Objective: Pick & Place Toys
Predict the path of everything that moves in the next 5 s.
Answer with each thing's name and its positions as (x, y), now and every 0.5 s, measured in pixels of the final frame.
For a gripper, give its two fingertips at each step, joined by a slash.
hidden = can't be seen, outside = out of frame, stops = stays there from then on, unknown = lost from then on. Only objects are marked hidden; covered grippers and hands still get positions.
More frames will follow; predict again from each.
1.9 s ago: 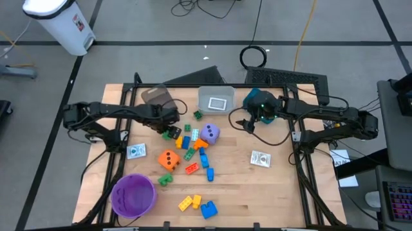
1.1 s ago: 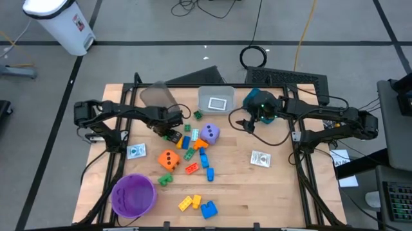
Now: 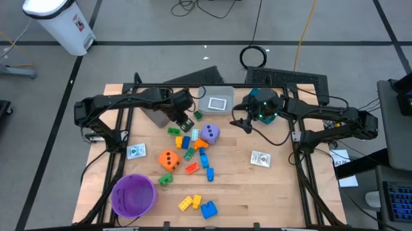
light green toy block: (174, 132) (174, 132) (174, 132) (174, 132) (174, 132) hidden (200, 115) (217, 106) (224, 104) (229, 103) (229, 103)
robot's left gripper: (184, 121)/(185, 122) (170, 122)/(170, 131) (177, 121)/(174, 134) (174, 129)/(171, 140) (172, 129)/(170, 140) (174, 134)/(174, 140) (194, 118)/(194, 124) (220, 104)/(221, 111) (228, 107)/(229, 113) stops
robot's right gripper: (230, 122)/(233, 109) (230, 123)/(233, 110) (231, 124)/(234, 111) (232, 126)/(236, 114) (232, 126)/(236, 114) (232, 125)/(236, 112) (225, 116)/(228, 103) (224, 106)/(226, 91) (226, 107)/(225, 94) (225, 107)/(225, 97) (225, 105)/(225, 100)

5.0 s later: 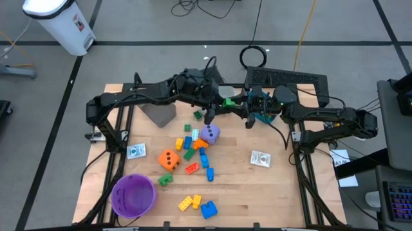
light green toy block: (229, 103) (230, 100) hidden hidden hidden hidden (262, 105) (261, 104) (261, 104) (260, 104) hidden
robot's left gripper: (231, 105)/(231, 112) (230, 101)/(231, 108) (223, 84)/(225, 93) (221, 73)/(224, 82) (220, 76)/(223, 85) (220, 79)/(223, 89) (220, 80)/(222, 90) (203, 102)/(206, 111) (195, 109)/(200, 118) (194, 109)/(199, 118) (194, 112)/(199, 121)
robot's right gripper: (225, 105)/(225, 100) (227, 102)/(227, 97) (240, 94)/(241, 91) (258, 103)/(261, 100) (258, 102)/(262, 100) (256, 102)/(262, 98) (251, 98)/(258, 93) (239, 103)/(244, 97) (235, 108)/(239, 102) stops

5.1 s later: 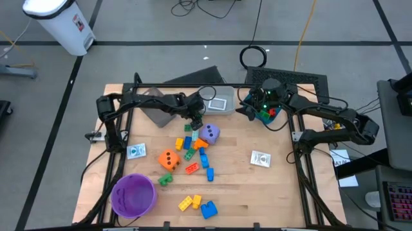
dark green square brick: hidden hidden hidden hidden hidden (200, 98) (209, 99) (218, 100) (226, 101) (227, 101) (235, 93)
robot's left gripper: (194, 111)/(200, 121) (193, 112)/(200, 123) (196, 109)/(203, 118) (196, 113)/(202, 120) (192, 113)/(197, 120) (202, 93)/(206, 102) (219, 92)/(221, 102) (224, 93)/(226, 104) (230, 95)/(231, 107) (231, 94)/(232, 106) (228, 72)/(231, 89)
robot's right gripper: (235, 110)/(239, 104) (235, 110)/(239, 104) (235, 110)/(239, 104) (235, 110)/(239, 104) (235, 110)/(239, 104) (230, 98)/(230, 96) (224, 100)/(219, 102) (227, 96)/(219, 99) (226, 97)/(219, 100) (224, 98)/(220, 100) (234, 88)/(230, 88)

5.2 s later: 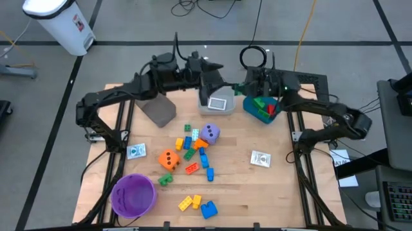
robot's left gripper: (223, 65)/(227, 81) (218, 61)/(223, 75) (217, 65)/(222, 79) (216, 70)/(221, 83) (214, 75)/(218, 88) (197, 99)/(200, 111) (190, 117)/(190, 129) (190, 120)/(190, 131) (189, 121)/(190, 132) (187, 124)/(189, 134) (191, 124)/(192, 129)
robot's right gripper: (235, 89)/(232, 89) (248, 101)/(252, 99) (251, 105)/(255, 103) (250, 106)/(255, 103) (242, 102)/(247, 96) (238, 103)/(241, 96) stops

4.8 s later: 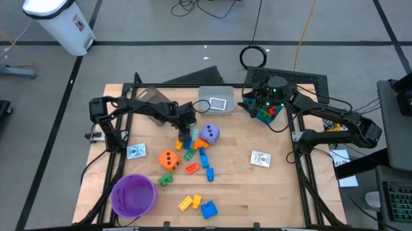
small green square brick: (187, 128) hidden (224, 99) (229, 96) (230, 95) (229, 95) hidden hidden hidden hidden hidden
robot's left gripper: (187, 125)/(189, 132) (203, 117)/(204, 122) (226, 94)/(227, 102) (232, 92)/(233, 100) (230, 92)/(231, 100) (231, 93)/(232, 101) (227, 84)/(228, 93) (212, 62)/(216, 72) (215, 66)/(218, 75) (214, 70)/(217, 79) (208, 77)/(211, 85)
robot's right gripper: (237, 103)/(241, 96) (237, 102)/(241, 96) (232, 96)/(231, 96) (227, 95)/(222, 97) (226, 95)/(222, 96) (226, 95)/(222, 96) (236, 81)/(233, 82) (240, 99)/(242, 98) (253, 105)/(257, 103) (251, 108)/(257, 105) (249, 105)/(256, 102)

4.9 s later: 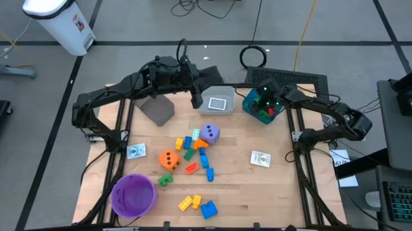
robot's left gripper: (211, 74)/(214, 83) (193, 93)/(195, 101) (175, 129)/(179, 136) (162, 148)/(168, 154) (166, 154)/(170, 162) (164, 152)/(171, 160) (161, 148)/(175, 160) (163, 155)/(176, 167) stops
robot's right gripper: (250, 106)/(257, 102) (243, 104)/(249, 99) (238, 111)/(243, 104) (239, 111)/(243, 105) (237, 118)/(241, 113) (234, 125)/(239, 119) (235, 133)/(238, 126) stops

